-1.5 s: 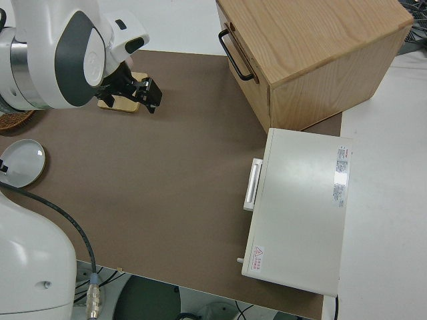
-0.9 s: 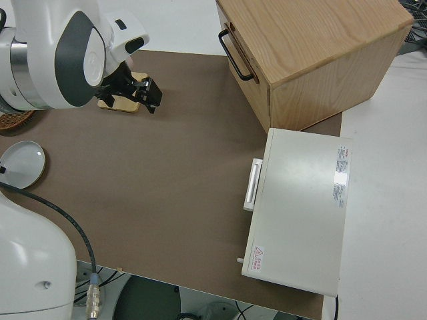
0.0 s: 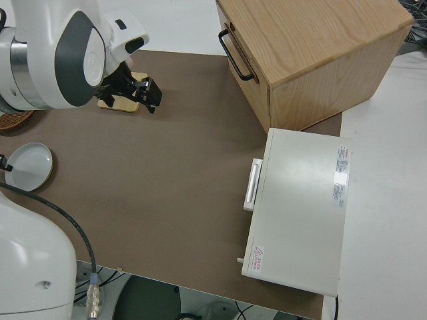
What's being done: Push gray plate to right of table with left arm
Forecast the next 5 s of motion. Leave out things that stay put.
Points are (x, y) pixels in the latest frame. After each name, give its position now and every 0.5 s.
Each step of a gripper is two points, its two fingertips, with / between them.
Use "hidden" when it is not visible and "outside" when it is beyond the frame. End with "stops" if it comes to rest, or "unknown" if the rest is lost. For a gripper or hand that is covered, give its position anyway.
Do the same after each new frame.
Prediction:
gray plate: (29, 167) (44, 170) (67, 177) (91, 185) (115, 193) (127, 198) (135, 201) stops
left gripper: (12, 168)/(11, 171) (28, 171)/(26, 173) (48, 179)/(47, 181) (71, 187)/(69, 190) (93, 196)/(91, 199) (105, 201)/(104, 203) (105, 199)/(103, 201) (87, 185)/(85, 188) (68, 172)/(66, 175) outside outside

